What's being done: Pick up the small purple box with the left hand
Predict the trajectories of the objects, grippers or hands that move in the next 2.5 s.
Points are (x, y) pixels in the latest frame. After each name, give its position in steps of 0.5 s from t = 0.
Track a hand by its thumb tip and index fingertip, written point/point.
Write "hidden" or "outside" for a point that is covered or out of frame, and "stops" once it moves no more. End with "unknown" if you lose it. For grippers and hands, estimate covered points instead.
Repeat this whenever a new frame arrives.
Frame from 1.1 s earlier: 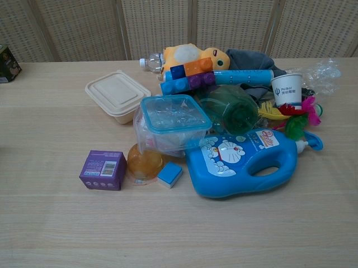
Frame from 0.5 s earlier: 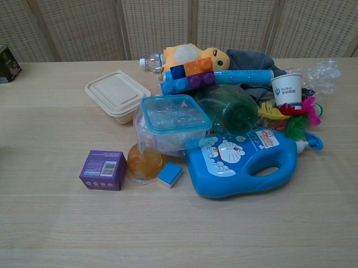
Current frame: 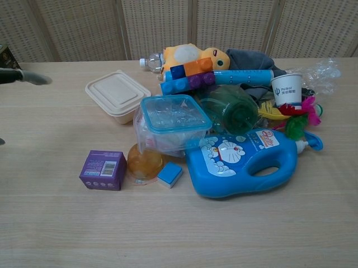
small purple box: (103, 170) (103, 170) (103, 170) (102, 166) (96, 112) (78, 7)
left robot hand: (3, 142)/(50, 81) (58, 171)/(103, 114) (92, 187)/(129, 135) (104, 183)/(124, 151) (101, 126)/(118, 98) (84, 14)/(101, 0)

